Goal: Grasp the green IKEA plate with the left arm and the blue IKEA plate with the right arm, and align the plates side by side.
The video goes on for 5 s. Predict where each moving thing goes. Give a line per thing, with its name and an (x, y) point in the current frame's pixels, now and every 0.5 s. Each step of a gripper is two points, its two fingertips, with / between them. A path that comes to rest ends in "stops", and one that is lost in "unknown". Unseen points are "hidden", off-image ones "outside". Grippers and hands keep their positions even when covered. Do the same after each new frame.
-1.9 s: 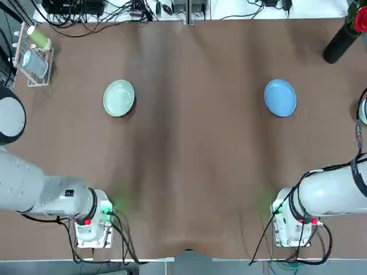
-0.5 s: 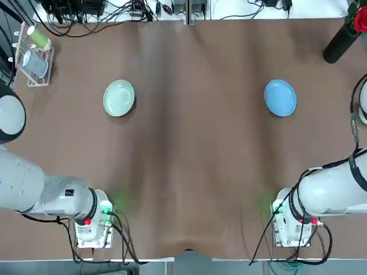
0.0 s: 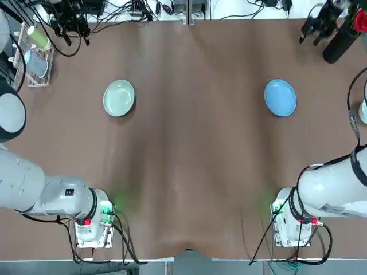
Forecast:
blue plate: (280, 98) (280, 98) (280, 98) (280, 98) (272, 98) (262, 98) (251, 98) (240, 100) (229, 101) (217, 103) (202, 104)
left gripper: (70, 45)/(88, 44) (77, 64)/(95, 64) (85, 83)/(101, 82) (91, 92)/(106, 91) (95, 99)/(110, 98) (98, 102)/(113, 100) (101, 102)/(115, 100) (103, 101)/(118, 99) (105, 100)/(120, 99) (107, 100)/(122, 99) (107, 103)/(122, 101)
right gripper: (300, 43)/(315, 45) (295, 70)/(307, 73) (294, 88)/(305, 89) (289, 97)/(299, 98) (281, 98)/(286, 97) (272, 97)/(275, 97) (262, 95)/(265, 96) (251, 94)/(254, 96) (239, 94)/(242, 96) (228, 93)/(231, 95) (212, 96)/(214, 97)

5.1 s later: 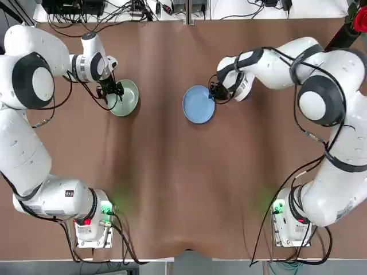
green plate: (123, 98) (128, 97) (135, 95) (142, 93) (146, 91) (146, 89) stops
blue plate: (199, 104) (195, 99) (189, 98) (183, 95) (178, 94) stops
left gripper: (107, 104)/(122, 101) (112, 101)/(126, 98) (119, 99)/(133, 95) (127, 96)/(141, 93) (131, 95)/(145, 92) stops
right gripper: (209, 96)/(211, 98) (206, 92)/(208, 94) (201, 92)/(203, 94) (194, 91)/(197, 92) (189, 91)/(191, 92) (188, 89)/(191, 93) (187, 87)/(192, 93) (187, 85)/(192, 93) (188, 82)/(194, 90) (190, 76)/(197, 84) (196, 69)/(204, 75)

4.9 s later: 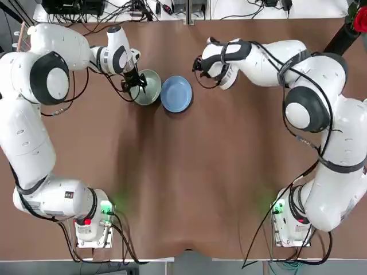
left gripper: (130, 96)/(144, 93) (130, 97)/(144, 94) (126, 85)/(141, 82) (114, 62)/(130, 58) (99, 47)/(116, 42) (86, 41)/(103, 36) (75, 30)/(93, 26) (65, 21)/(84, 18) (60, 17)/(79, 14) outside outside
right gripper: (193, 70)/(201, 77) (207, 62)/(216, 66) (230, 54)/(239, 57) (261, 48)/(272, 48) (291, 33)/(307, 32) (312, 16)/(332, 13) (318, 10)/(340, 7) (322, 5)/(346, 3) (323, 4)/(346, 1) (323, 2)/(347, 0) outside

